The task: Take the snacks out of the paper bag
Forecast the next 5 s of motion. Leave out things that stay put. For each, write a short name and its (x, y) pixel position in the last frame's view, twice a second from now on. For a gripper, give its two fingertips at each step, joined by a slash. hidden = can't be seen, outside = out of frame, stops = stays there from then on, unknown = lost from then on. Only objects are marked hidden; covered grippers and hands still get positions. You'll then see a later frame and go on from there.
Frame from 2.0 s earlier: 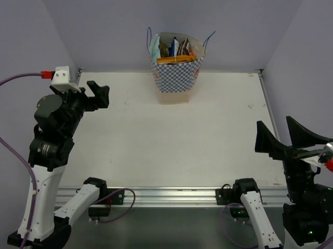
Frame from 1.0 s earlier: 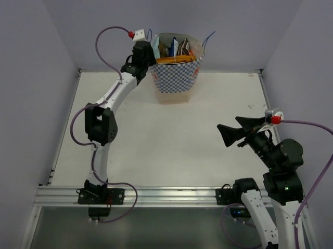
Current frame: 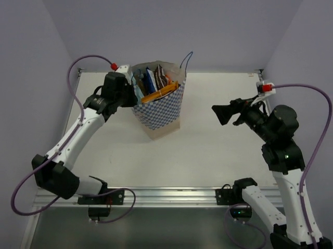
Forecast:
blue checkered paper bag: (158, 99) (153, 114) (153, 115) (159, 113) (188, 116) (198, 121) (195, 122) stops
blue and white snack packet: (151, 84) (147, 99) (147, 100) (153, 98) (181, 109) (191, 119) (185, 120) (179, 120) (173, 119) (129, 101) (107, 91)
red and yellow candy packet: (168, 84) (165, 100) (165, 101) (173, 98) (195, 97) (200, 99) (196, 99) stops
brown chip bag: (161, 83) (157, 98) (158, 99) (164, 97) (189, 102) (195, 108) (192, 109) (191, 108) stops
blue printed chip packet: (145, 85) (139, 98) (140, 99) (145, 97) (173, 108) hidden hidden hidden hidden (178, 114) (178, 114)
tan and light blue snack bag: (140, 90) (132, 103) (132, 104) (138, 103) (172, 121) (184, 134) (182, 134) (183, 132) (184, 130) (182, 129) (180, 128)
orange chip bag: (160, 95) (153, 115) (154, 115) (158, 114) (193, 122) (207, 130) (204, 131) stops
dark brown snack bag: (161, 100) (154, 120) (155, 121) (159, 119) (197, 126) (212, 133) (209, 135) stops
robot's left gripper: (137, 100)/(137, 100) (118, 117)/(135, 117) (113, 112)/(132, 112) (109, 101)/(128, 103) (130, 95)/(146, 98) (171, 117)/(185, 118) (173, 119)/(184, 116) (174, 121)/(185, 118) (175, 117)/(175, 117) (105, 91)/(105, 91) (94, 87)/(103, 79)
robot's right gripper: (213, 105)/(229, 101) (178, 91)/(195, 89) (178, 91)/(187, 90) (184, 90)/(185, 90) (206, 78)/(206, 78) (201, 85)/(202, 85) (200, 88)/(200, 88) (199, 90)/(199, 89) (200, 90)/(200, 90) (202, 92)/(203, 92) (200, 93)/(201, 93)

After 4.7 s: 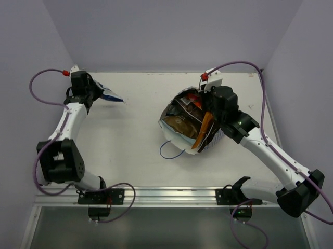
red and yellow candy packet: (196, 101) (196, 101) (196, 101) (196, 102) (196, 103) (197, 104) (196, 104) (175, 108) (131, 97) (112, 109) (108, 114)
tan and light blue snack bag: (180, 128) (180, 128) (181, 128) (181, 130) (182, 132) (183, 133) (184, 134) (182, 133) stops
robot's left gripper: (101, 90)/(101, 90) (96, 87)/(107, 76) (163, 103)/(176, 99) (188, 113)/(200, 109) (186, 115)/(195, 110) (189, 111)/(198, 106) (199, 111)/(203, 109) (178, 115)/(178, 115) (121, 97)/(121, 97) (100, 107)/(111, 96) (146, 108)/(156, 101)

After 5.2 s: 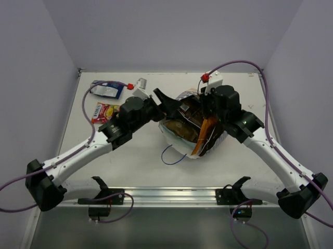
blue checkered paper bag: (194, 124) (196, 128) (198, 129) (199, 129) (198, 129) (197, 124) (198, 121) stops
navy packet with white label: hidden hidden hidden hidden hidden (177, 110) (132, 96) (150, 82) (154, 85) stops
brown chip bag: (190, 113) (192, 119) (193, 121) (194, 122) (194, 121) (195, 113) (197, 109) (198, 109) (198, 109) (198, 111) (194, 110)
blue printed chip packet: (179, 116) hidden hidden hidden hidden hidden (184, 110) (184, 110) (185, 110) hidden hidden
tan and light blue snack bag: (181, 132) (183, 138) (185, 139) (186, 140) (185, 140) (185, 132) (186, 127) (186, 127) (187, 127) stops
orange chip bag: (204, 135) (204, 140) (206, 141) (207, 141) (207, 141) (209, 135) (210, 131) stops
dark brown snack bag: (212, 139) (212, 144) (213, 145) (213, 145) (213, 145) (217, 139) (217, 135) stops
robot's left gripper: (170, 109)/(180, 103) (193, 121)/(203, 116) (195, 118)/(205, 112) (199, 116)/(206, 111) (199, 112)/(199, 112) (158, 109)/(158, 109) (128, 87)/(128, 87) (132, 92)/(145, 85) (163, 110)/(177, 105) (186, 116)/(201, 110) (194, 113)/(194, 113)
robot's right gripper: (200, 98)/(201, 98) (199, 103)/(199, 103) (199, 105)/(199, 104) (199, 104)/(199, 104) (199, 104)/(199, 104) (204, 100)/(205, 100) (208, 99)/(208, 99) (207, 100)/(207, 100) stops

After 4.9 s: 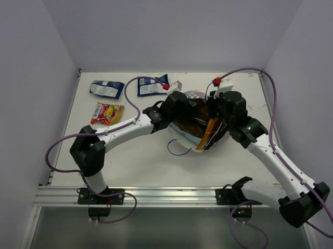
blue checkered paper bag: (199, 121) (200, 121) (204, 117) (205, 117) (204, 118) (204, 120) (204, 122) (204, 122) (204, 123) (204, 123) (207, 117)
brown chip bag: (197, 111) (185, 107) (157, 89) (144, 107) (141, 126) (139, 130) stops
blue printed chip packet: hidden hidden (196, 102) (194, 103) (193, 105) (192, 106) (192, 106) (194, 106) (195, 106) (192, 104) (172, 94)
tan and light blue snack bag: (188, 129) (190, 128) (194, 121) (195, 120) (195, 122) (196, 125) (196, 127) (194, 127) (193, 127) (193, 126) (195, 119)
orange chip bag: (209, 132) (211, 132) (213, 129) (214, 129) (214, 131) (213, 132) (212, 133) (209, 133) (206, 134) (207, 134) (213, 127)
dark brown snack bag: (216, 135) (219, 135) (220, 132) (221, 132) (221, 133) (221, 135) (220, 136) (217, 136) (213, 137) (214, 137) (222, 130)
robot's left gripper: (196, 113)/(197, 113) (175, 108)/(175, 108) (136, 83)/(136, 83) (135, 115)/(146, 113) (141, 107)/(158, 112) (177, 110)/(188, 125) (180, 104)/(190, 117) (180, 101)/(189, 111) (186, 103)/(187, 104) (184, 105)/(184, 105) (152, 90)/(152, 90)
robot's right gripper: (207, 102)/(207, 102) (209, 101)/(209, 101) (218, 100)/(218, 100) (218, 101)/(218, 101) (214, 103)/(215, 103) (213, 103)/(213, 103) (211, 103)/(212, 103) (210, 104)/(210, 104) (207, 105)/(207, 105) (210, 104)/(210, 103) (220, 99)/(220, 99)

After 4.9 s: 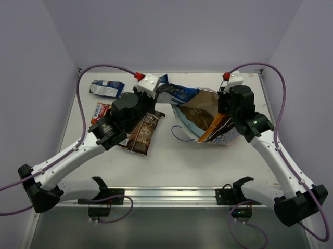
blue checkered paper bag: (207, 117) (210, 115) (211, 116) (211, 117) (211, 118) (210, 119) (212, 118) (214, 117) (215, 115) (213, 115) (212, 117)
blue printed chip packet: (177, 94) (140, 97) (152, 90) (164, 99) (168, 104) stops
tan and light blue snack bag: (195, 119) (198, 117) (199, 116) (200, 116) (200, 120) (199, 123) (190, 110) (177, 89) (138, 77) (99, 95) (83, 107)
robot's left gripper: (158, 92)/(158, 92) (120, 90)/(120, 90) (143, 87)/(143, 87) (159, 94)/(164, 94) (153, 90)/(170, 89) (186, 127)/(202, 127) (195, 126)/(195, 126) (184, 105)/(184, 105) (116, 77)/(116, 77) (79, 104)/(79, 104) (77, 122)/(91, 110)
robot's right gripper: (219, 99)/(220, 99) (224, 99)/(224, 99) (225, 99)/(226, 99) (229, 100)/(229, 100) (225, 102)/(225, 102) (221, 103)/(221, 103) (220, 104)/(220, 104) (222, 103)/(222, 103) (224, 103)/(224, 103) (221, 106)/(221, 106) (218, 106)/(219, 106)

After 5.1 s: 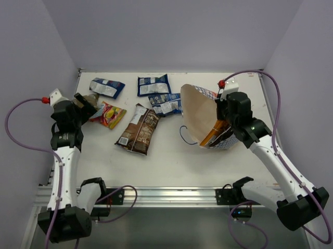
orange chip bag: (215, 133) (202, 127) (202, 128) (202, 127) (203, 126) (193, 111) (158, 72) (125, 96) (121, 95) (122, 96) (122, 98)
robot's left gripper: (77, 116)/(92, 104) (158, 110)/(174, 117) (188, 119)/(207, 126) (183, 124)/(203, 128) (182, 123)/(197, 125) (196, 117)/(196, 117) (143, 61)/(143, 61) (122, 76)/(122, 76) (124, 82)/(127, 81) (123, 101)/(137, 94) (162, 97)/(178, 102)
robot's right gripper: (218, 105)/(218, 105) (217, 101)/(217, 100) (216, 101)/(217, 101) (215, 103)/(215, 103) (214, 105)/(214, 105) (216, 104)/(216, 104) (221, 105)/(221, 105) (224, 106)/(224, 106) (222, 106)/(222, 106) (221, 105)/(221, 105) (221, 99)/(222, 99)

